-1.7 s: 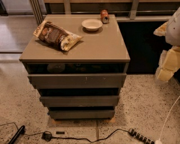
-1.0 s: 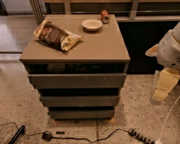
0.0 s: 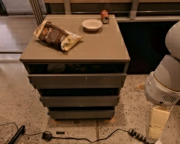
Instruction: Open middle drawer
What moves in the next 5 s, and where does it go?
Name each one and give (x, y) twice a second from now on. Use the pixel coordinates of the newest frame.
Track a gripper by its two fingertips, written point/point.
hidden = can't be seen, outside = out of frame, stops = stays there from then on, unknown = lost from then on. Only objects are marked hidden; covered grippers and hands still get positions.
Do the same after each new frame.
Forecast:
robot gripper: (135, 89)/(151, 141) (126, 94)/(142, 142) (110, 103)/(125, 143) (97, 111)/(110, 143) (92, 109)/(104, 141) (88, 107)/(98, 139) (90, 102)/(99, 132) (91, 98)/(100, 126) (94, 97)/(99, 129) (97, 96)/(98, 133) (98, 95)/(97, 133)

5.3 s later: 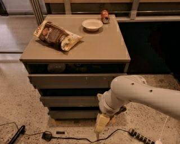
robot gripper: (98, 95)/(97, 132) (93, 94)/(92, 129) (87, 94)/(84, 126) (84, 92)/(81, 123) (81, 90)/(78, 121) (78, 90)/(75, 120) (76, 94)/(75, 123) (76, 97)/(75, 125) (78, 97)/(76, 127) (80, 97)/(77, 129) (81, 98)/(77, 131)

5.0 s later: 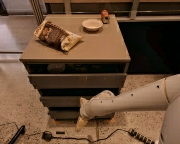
robot gripper: (81, 98)/(77, 131) (76, 97)/(73, 128) (72, 94)/(68, 122) (71, 94)/(66, 120) (73, 93)/(67, 118) (78, 92)/(72, 115) (79, 93)/(73, 115) (78, 93)/(72, 116) (79, 93)/(74, 117) (80, 97)/(77, 123) (81, 100)/(79, 128)

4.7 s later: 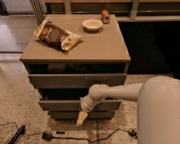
gray drawer: (80, 101) (80, 103) (80, 104) (80, 105) (79, 108) (79, 108) (79, 108) (79, 109) (79, 110) (79, 111) (79, 112)
robot gripper: (81, 98)/(78, 125) (81, 101)/(80, 129) (82, 104)/(82, 132) (82, 106)/(83, 136) (84, 111)/(86, 142) (84, 111)/(86, 142) (84, 111)/(86, 142) (85, 114)/(89, 143) (86, 116)/(91, 143) (87, 119)/(93, 143) (86, 120)/(94, 143)

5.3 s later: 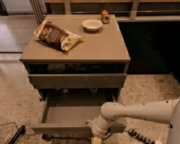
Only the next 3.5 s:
gray drawer: (79, 112) (79, 114) (79, 115) (79, 116) (79, 117) stops
robot gripper: (86, 121)/(94, 143) (86, 123)/(95, 143) (86, 125)/(96, 143) (86, 128)/(97, 143) (86, 130)/(97, 143) (86, 132)/(96, 143) stops

